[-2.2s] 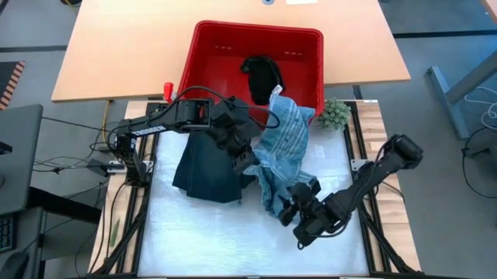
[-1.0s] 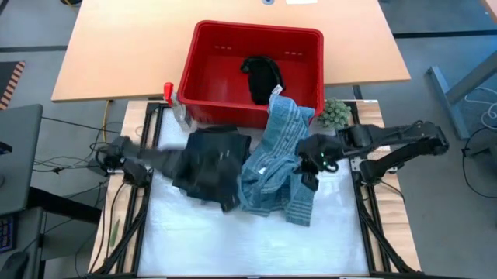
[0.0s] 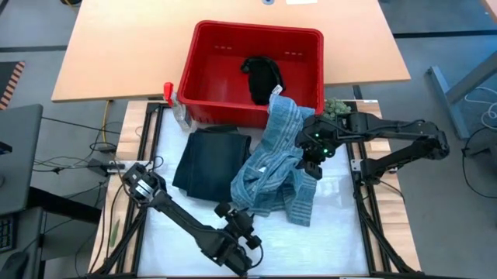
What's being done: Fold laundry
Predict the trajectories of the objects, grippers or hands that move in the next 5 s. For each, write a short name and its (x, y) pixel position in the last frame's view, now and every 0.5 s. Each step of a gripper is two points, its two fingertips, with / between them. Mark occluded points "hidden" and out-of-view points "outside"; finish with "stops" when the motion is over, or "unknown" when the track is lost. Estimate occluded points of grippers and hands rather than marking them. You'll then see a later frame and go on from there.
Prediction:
blue striped towel: (276, 165) (276, 165) (285, 162) (294, 160) (298, 153) (291, 141) (260, 128) (263, 135) (265, 138) (268, 143) (269, 147)
robot's left gripper: (249, 209)/(254, 214) (239, 205)/(243, 208) (238, 191)/(247, 195) (252, 185)/(252, 185) (230, 149)/(230, 149) (217, 146)/(223, 154) (220, 156)/(226, 165) (220, 140)/(228, 150) (232, 148)/(239, 158) (234, 148)/(240, 159) (237, 149)/(243, 160)
robot's right gripper: (296, 168)/(296, 167) (295, 167)/(295, 167) (295, 168)/(295, 168) (301, 166)/(301, 166) (333, 143)/(332, 143) (294, 117)/(294, 117) (255, 87)/(255, 87) (260, 117)/(260, 117) (268, 119)/(268, 119) (285, 131)/(285, 131) (287, 131)/(287, 131)

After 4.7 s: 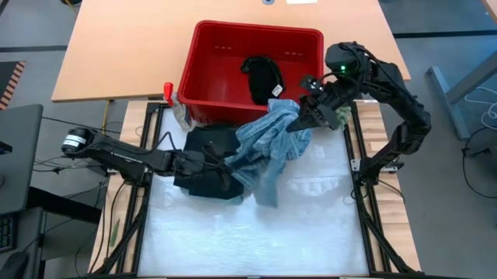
blue striped towel: (269, 146) (269, 148) (290, 150) (308, 153) (333, 155) (329, 161) (323, 163) (322, 165) (321, 165) (326, 163) (342, 158)
robot's left gripper: (237, 153)/(242, 164) (238, 150)/(242, 157) (242, 137)/(242, 137) (235, 146)/(235, 146) (187, 131)/(187, 131) (276, 205)/(276, 209) (285, 200)/(287, 213) (295, 193)/(298, 210) (299, 195)/(302, 210) (297, 195)/(297, 195) (269, 151)/(269, 151)
robot's right gripper: (287, 130)/(286, 130) (291, 137)/(291, 137) (333, 152)/(332, 152) (395, 176)/(394, 176) (425, 172)/(424, 171) (379, 181)/(379, 181) (378, 172)/(377, 172) (374, 175)/(373, 174) (367, 176)/(367, 175) (374, 169)/(373, 169) (435, 134)/(434, 133)

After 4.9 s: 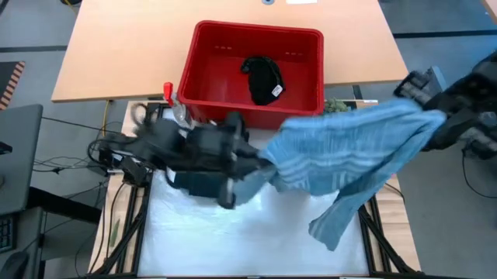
blue striped towel: (346, 158) (329, 160) (319, 162) (311, 166) (300, 171) (285, 172) (268, 172) (251, 171) (248, 176) stops
robot's left gripper: (278, 160)/(278, 160) (256, 130)/(256, 130) (242, 120)/(242, 120) (272, 194)/(272, 194) (238, 134)/(238, 134) (196, 111)/(196, 111) (167, 123)/(167, 123) (173, 115)/(173, 115) (170, 114)/(172, 115) (162, 109)/(170, 115) (229, 121)/(234, 125)
robot's right gripper: (430, 137)/(428, 136) (412, 140)/(411, 139) (397, 132)/(396, 132) (421, 144)/(420, 143) (386, 93)/(386, 92) (305, 114)/(305, 113) (264, 104)/(264, 103) (254, 66)/(256, 65) (274, 79)/(283, 71) (287, 150)/(293, 137) (297, 196)/(303, 185)

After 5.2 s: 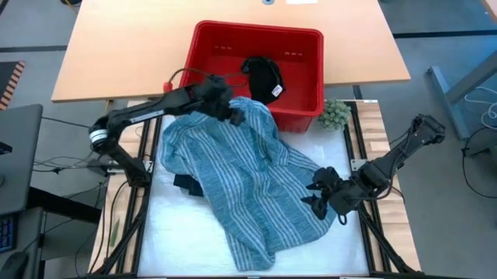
blue striped towel: (248, 178) (248, 178) (248, 178) (248, 176) (247, 174) (247, 172) (247, 171) (248, 161) (254, 141) (255, 149) (293, 185)
robot's left gripper: (239, 116)/(245, 118) (239, 110)/(246, 112) (243, 109)/(244, 110) (251, 86)/(251, 86) (248, 69)/(248, 69) (248, 71)/(248, 71) (248, 71)/(248, 71) (232, 45)/(232, 45) (178, 41)/(178, 41) (134, 71)/(134, 71) (132, 179)/(132, 179)
robot's right gripper: (300, 200)/(306, 188) (304, 200)/(309, 188) (302, 198)/(308, 187) (326, 197)/(336, 189) (330, 186)/(342, 180) (323, 168)/(336, 168) (318, 173)/(323, 172) (328, 152)/(328, 152) (334, 103)/(335, 103) (353, 132)/(353, 132) (446, 152)/(445, 152)

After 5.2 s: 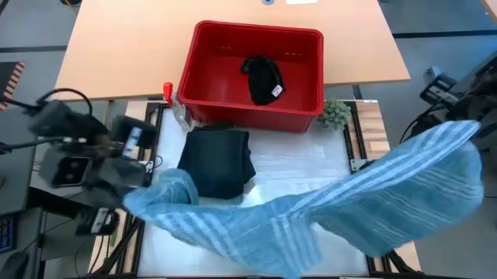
blue striped towel: (316, 205) (271, 201) (249, 185) (237, 174) (238, 181) (239, 188) stops
robot's left gripper: (132, 209)/(132, 209) (165, 135)/(165, 135) (166, 104)/(166, 104) (156, 100)/(156, 100) (162, 130)/(162, 130) (159, 142)/(159, 142) (160, 167)/(162, 168) (153, 178)/(156, 180) (182, 157)/(184, 164) (190, 160)/(193, 167) (192, 161)/(194, 167)
robot's right gripper: (461, 146)/(460, 145) (397, 155)/(397, 155) (340, 132)/(340, 131) (314, 126)/(315, 126) (306, 160)/(306, 160) (308, 170)/(308, 170) (305, 193)/(308, 186) (301, 158)/(309, 151) (308, 161)/(320, 158) stops

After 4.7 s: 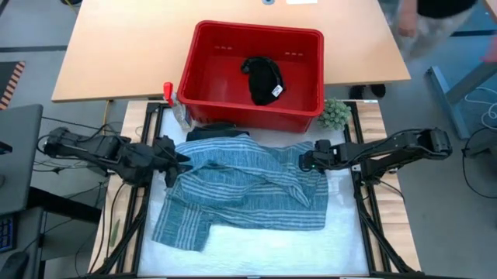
robot's left gripper: (191, 160)/(194, 167) (192, 160)/(195, 167) (192, 159)/(195, 165) (192, 159)/(195, 166) (193, 161)/(195, 167) (193, 162)/(195, 168) (193, 162)/(195, 168) (193, 162)/(195, 168) (193, 162)/(195, 168) (189, 163)/(191, 170) (180, 162)/(184, 168)
robot's right gripper: (305, 160)/(316, 161) (306, 160)/(316, 160) (309, 156)/(309, 156) (319, 158)/(322, 158) (312, 160)/(323, 159) (308, 160)/(319, 159) (310, 156)/(322, 155) (307, 156)/(319, 156) (310, 161)/(313, 161) (313, 150)/(313, 150) (333, 134)/(333, 135)

